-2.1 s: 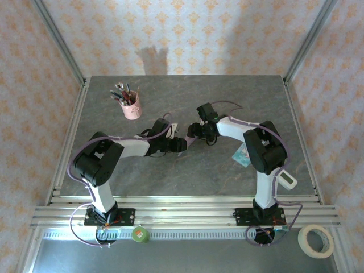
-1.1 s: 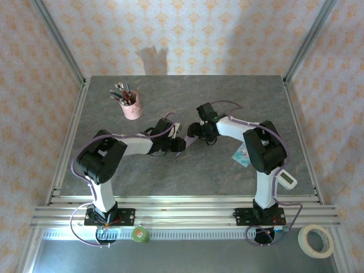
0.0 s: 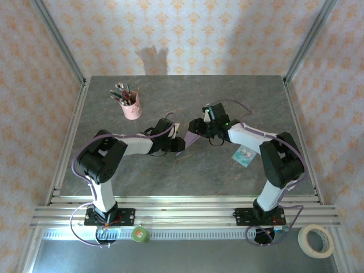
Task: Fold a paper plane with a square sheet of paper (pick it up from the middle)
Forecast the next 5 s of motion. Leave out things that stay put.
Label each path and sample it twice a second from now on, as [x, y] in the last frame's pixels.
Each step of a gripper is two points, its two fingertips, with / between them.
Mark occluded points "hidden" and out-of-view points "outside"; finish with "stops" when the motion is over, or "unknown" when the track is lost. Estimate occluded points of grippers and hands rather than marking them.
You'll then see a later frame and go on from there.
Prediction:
robot's left gripper: [181, 146]/[184, 147] [181, 146]/[185, 146] [181, 146]/[185, 147] [181, 146]/[185, 147] [179, 144]/[184, 145] [187, 144]/[188, 144] [188, 145]/[189, 145] [188, 146]/[188, 146] [187, 147]/[187, 147] [182, 150]/[182, 150] [177, 156]/[177, 156]
robot's right gripper: [190, 129]/[196, 131] [186, 133]/[189, 135] [187, 136]/[190, 137] stops

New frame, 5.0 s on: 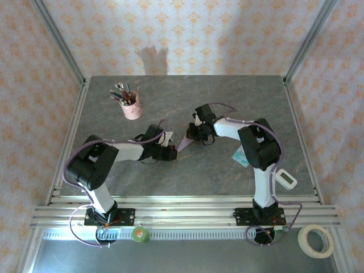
robot's left gripper: [177, 156]/[177, 156] [179, 144]/[182, 144] [179, 147]/[184, 148] [178, 147]/[180, 148] [179, 147]/[180, 148] [180, 147]/[180, 147] [180, 147]/[180, 147] [177, 145]/[182, 145] [176, 148]/[181, 148] stops

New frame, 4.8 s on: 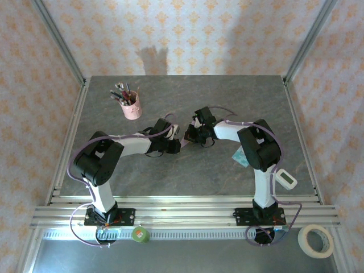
robot's left gripper: [177, 148]/[179, 149] [177, 148]/[179, 149] [177, 149]/[179, 149] [177, 148]/[179, 149] [176, 148]/[179, 148] [182, 144]/[182, 144] [181, 147]/[181, 147] [181, 147]/[181, 147] [179, 149]/[180, 149] [178, 150]/[178, 150] [175, 155]/[175, 155]
robot's right gripper: [186, 139]/[186, 139] [185, 139]/[185, 139] [183, 138]/[183, 138] [183, 143]/[183, 143] [184, 143]/[184, 143] [184, 142]/[184, 142] [184, 142]/[184, 142] [184, 142]/[184, 142] [190, 133]/[190, 133] stops

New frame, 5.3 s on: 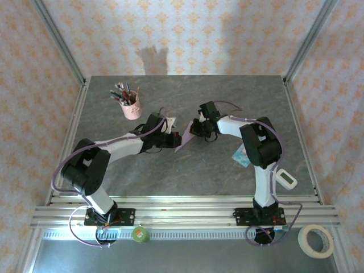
robot's left gripper: [182, 142]/[182, 142] [183, 146]/[183, 146] [181, 147]/[182, 147] [182, 147]/[182, 147] [182, 145]/[183, 145] [181, 147]/[181, 147] [180, 148]/[180, 148] [180, 148]/[180, 148] [180, 148]/[180, 148] [161, 129]/[172, 126] [138, 132]/[154, 127]
robot's right gripper: [191, 132]/[191, 132] [191, 132]/[191, 132] [191, 132]/[191, 132] [183, 138]/[183, 138] [184, 140]/[184, 140] [184, 140]/[184, 140] [187, 138]/[187, 138] [195, 130]/[195, 130] [212, 117]/[212, 117] [201, 118]/[208, 121] [184, 131]/[196, 134]

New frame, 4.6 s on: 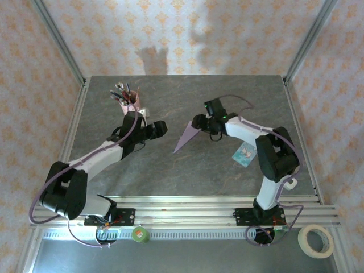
purple paper plane: [189, 133] [189, 133] [190, 135] [184, 129] [175, 134] [175, 139] stops
robot's left gripper: [153, 130]/[165, 126] [136, 132]/[153, 127] [136, 134]/[153, 129] [135, 134]/[152, 129] [138, 136]/[151, 129] [147, 144]/[157, 136] [164, 144]/[171, 139] [170, 141]/[173, 138] [168, 141]/[168, 140] stops
robot's right gripper: [195, 124]/[204, 127] [185, 131]/[196, 134] [190, 134]/[195, 135] [193, 132]/[193, 132] [173, 129]/[173, 129] [182, 138]/[183, 138] [185, 140]/[186, 140] [185, 140]/[185, 140] [187, 138]/[187, 138] [189, 138]/[189, 138] [188, 139]/[190, 140]

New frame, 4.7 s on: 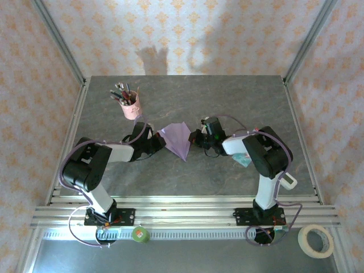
purple paper plane: [177, 139] [177, 140] [177, 141] [177, 142] [177, 142] [180, 138] [188, 121] [191, 109] [191, 106] stops
robot's left gripper: [165, 143]/[165, 143] [167, 141]/[168, 140] [168, 141]/[168, 141] [169, 141]/[169, 141] [169, 141]/[169, 141] [168, 142]/[169, 141] [154, 136]/[160, 132] [148, 140]/[157, 135] [148, 140]/[157, 135] [148, 141]/[157, 136] [144, 137]/[153, 131]
robot's right gripper: [189, 138]/[189, 138] [185, 134]/[191, 136] [174, 147]/[186, 146] [175, 149]/[183, 148] [177, 150]/[183, 149] [180, 149]/[183, 149] [190, 135]/[190, 135] [191, 113]/[192, 113] [190, 114]/[195, 114] [189, 113]/[198, 112] [189, 112]/[198, 111]

